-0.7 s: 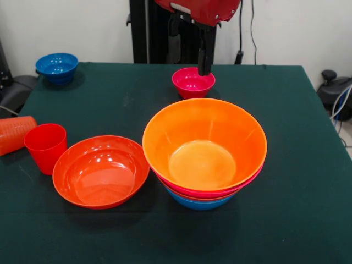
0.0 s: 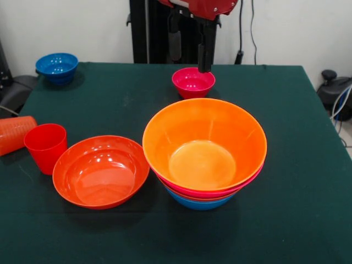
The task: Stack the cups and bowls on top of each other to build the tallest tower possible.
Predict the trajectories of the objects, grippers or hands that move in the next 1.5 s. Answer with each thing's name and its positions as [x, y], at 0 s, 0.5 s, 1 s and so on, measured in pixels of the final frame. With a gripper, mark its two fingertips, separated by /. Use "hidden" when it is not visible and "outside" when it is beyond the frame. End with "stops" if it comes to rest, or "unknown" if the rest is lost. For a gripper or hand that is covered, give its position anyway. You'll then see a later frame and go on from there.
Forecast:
gripper: [200, 70]/[179, 59] [134, 58]/[116, 48] [34, 48]/[24, 37] [7, 68]/[0, 56]

